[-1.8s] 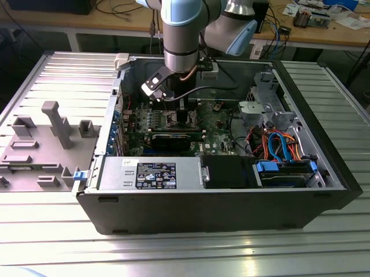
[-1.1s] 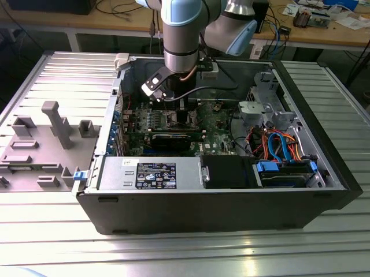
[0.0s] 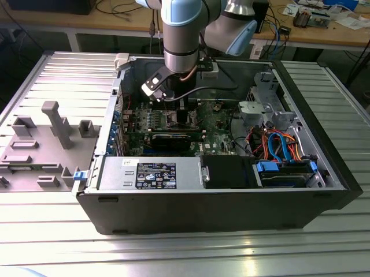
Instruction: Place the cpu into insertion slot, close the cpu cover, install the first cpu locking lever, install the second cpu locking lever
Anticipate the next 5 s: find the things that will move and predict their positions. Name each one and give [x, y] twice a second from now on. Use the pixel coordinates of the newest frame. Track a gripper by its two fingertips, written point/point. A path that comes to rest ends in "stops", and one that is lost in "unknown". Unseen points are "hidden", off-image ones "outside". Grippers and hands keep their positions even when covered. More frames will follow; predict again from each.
gripper: [181, 126]/[181, 114] [182, 125]/[181, 113] [182, 124]/[181, 111] [182, 119]/[181, 113] [181, 117]/[181, 115] stops

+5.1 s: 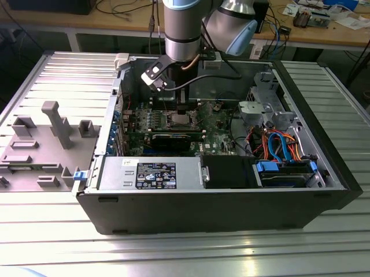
gripper: [182, 114]/[182, 114] [182, 112]/[182, 112] [181, 112]/[181, 112] [180, 112]/[180, 112] [180, 110]/[180, 110] [181, 107]/[181, 107] stops

